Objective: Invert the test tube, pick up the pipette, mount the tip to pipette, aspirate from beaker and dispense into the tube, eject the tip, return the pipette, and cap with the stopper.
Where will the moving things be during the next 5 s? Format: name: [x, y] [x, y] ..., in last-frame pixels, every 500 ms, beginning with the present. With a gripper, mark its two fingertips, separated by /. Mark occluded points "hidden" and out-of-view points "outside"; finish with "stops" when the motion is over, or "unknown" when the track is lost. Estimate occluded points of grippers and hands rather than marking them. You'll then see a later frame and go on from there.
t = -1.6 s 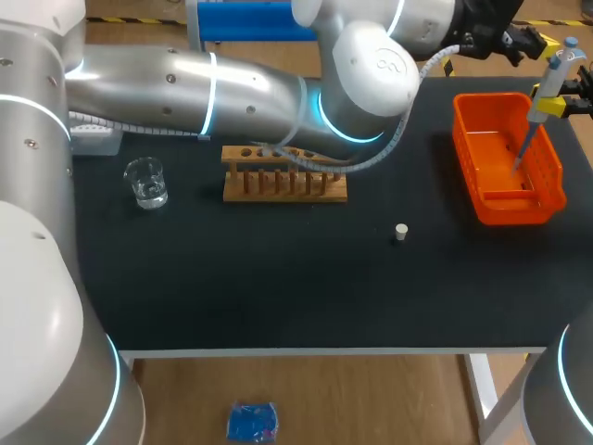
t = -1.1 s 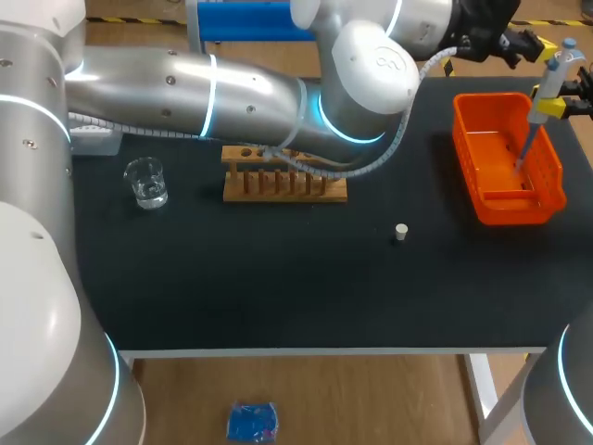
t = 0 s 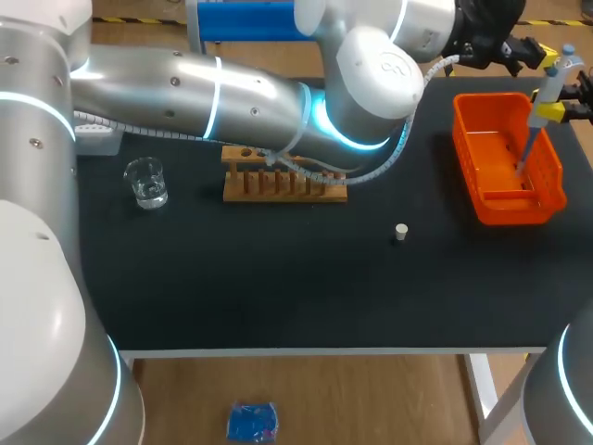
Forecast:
robot's left gripper: [556, 57]/[556, 57] [555, 64]/[555, 64] [554, 60]/[554, 60] [550, 29]/[561, 44] [533, 14]/[556, 48] [503, 26]/[520, 60] [469, 66]/[484, 102] [442, 101]/[460, 139] [405, 125]/[424, 163] [373, 126]/[390, 164] [354, 123]/[371, 162]

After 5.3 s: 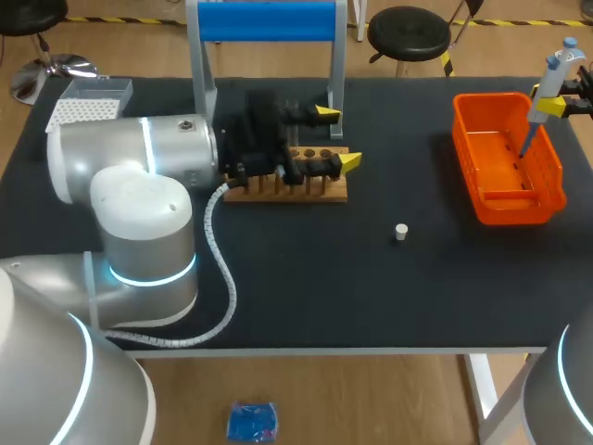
grey and blue pipette: [549, 93] [549, 93] [549, 93] [549, 93] [549, 93] [549, 93] [514, 97] [470, 103] [428, 117] [389, 136] [362, 139]
robot's left gripper: [341, 117]/[360, 154] [344, 101]/[362, 139] stops
robot's right gripper: [534, 102]/[529, 93] [534, 102]/[529, 93] [534, 102]/[529, 93] [534, 102]/[529, 93] [534, 102]/[529, 93] [534, 102]/[529, 93] [521, 104]/[515, 95] [463, 115]/[458, 105] [406, 137]/[400, 126] [374, 157]/[368, 147] [347, 155]/[342, 144]

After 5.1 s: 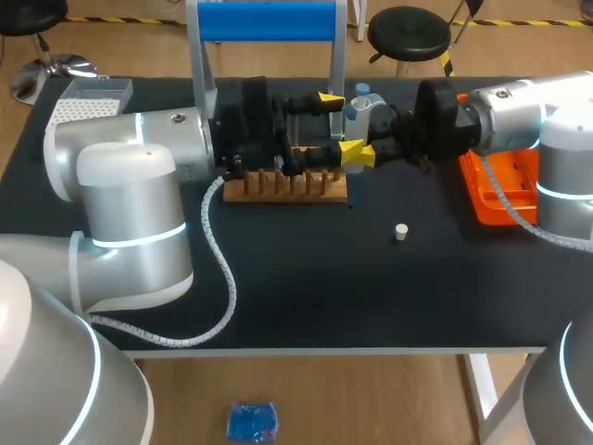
grey and blue pipette: [357, 138] [349, 136] [347, 135] [347, 136] [346, 136] [346, 135] [346, 135] [346, 135] [346, 135] [346, 135] [340, 133]
robot's left gripper: [346, 104]/[363, 141] [346, 104]/[363, 141] [348, 108]/[360, 136] [350, 112]/[359, 132] [352, 117]/[356, 127] stops
robot's right gripper: [343, 155]/[338, 145] [334, 154]/[330, 143] [331, 152]/[327, 142] [331, 151]/[327, 140] [331, 153]/[327, 141] [347, 162]/[335, 123] [399, 125]/[393, 90] [365, 67]/[371, 38] [330, 48]/[340, 20] [326, 50]/[336, 23] [326, 50]/[336, 23]

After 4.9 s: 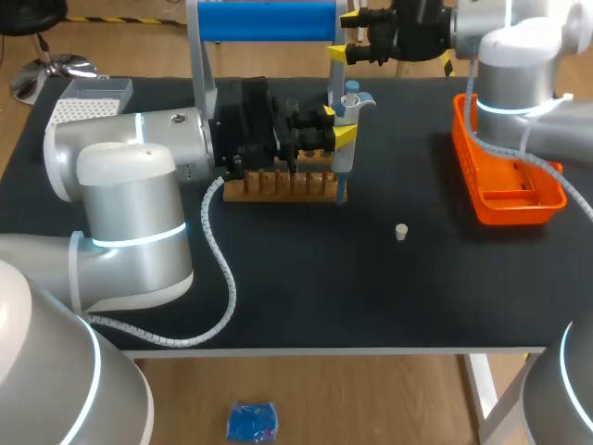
grey and blue pipette: [346, 135] [318, 123] [242, 92] [188, 76] [153, 61] [174, 41] [193, 31] [206, 26] [213, 26] [215, 28] hidden
robot's left gripper: [352, 117]/[356, 127] [323, 103]/[329, 113] [246, 69]/[253, 77] [171, 60]/[178, 67] [155, 36]/[163, 42] [181, 16]/[190, 21] [196, 10]/[206, 13] [212, 2]/[222, 5] [215, 2]/[226, 5] [213, 9]/[224, 11] [212, 9]/[223, 11]

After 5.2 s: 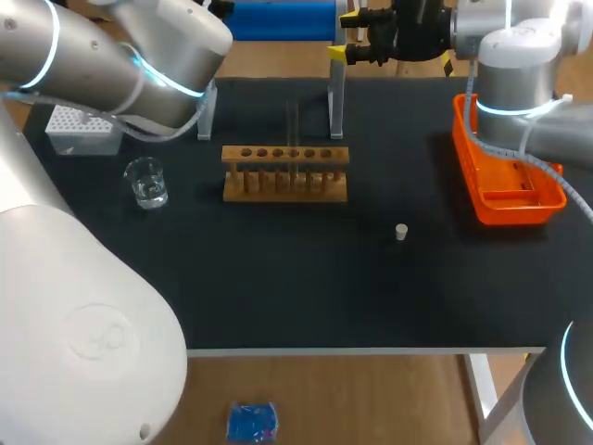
robot's left gripper: [211, 8]/[222, 10] [213, 12]/[224, 14] [216, 19]/[227, 20] [209, 26]/[242, 29] [212, 18]/[252, 23] [229, 12]/[264, 23] [240, 31]/[265, 54] [239, 76]/[267, 105] [246, 94]/[272, 122] [250, 99]/[273, 127] [250, 99]/[273, 127]

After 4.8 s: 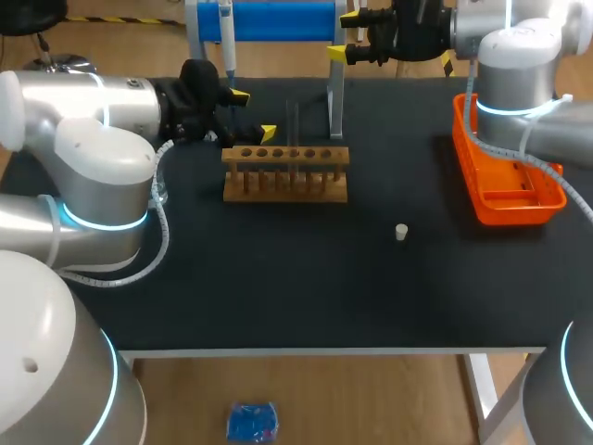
robot's right gripper: [326, 51]/[336, 24] [334, 59]/[342, 30] [392, 107]/[398, 74] [438, 176]/[443, 140] [428, 226]/[434, 189] [413, 240]/[420, 206] [403, 248]/[410, 215] [397, 248]/[404, 216] [394, 245]/[400, 219] [391, 240]/[396, 221] [391, 237]/[395, 222]

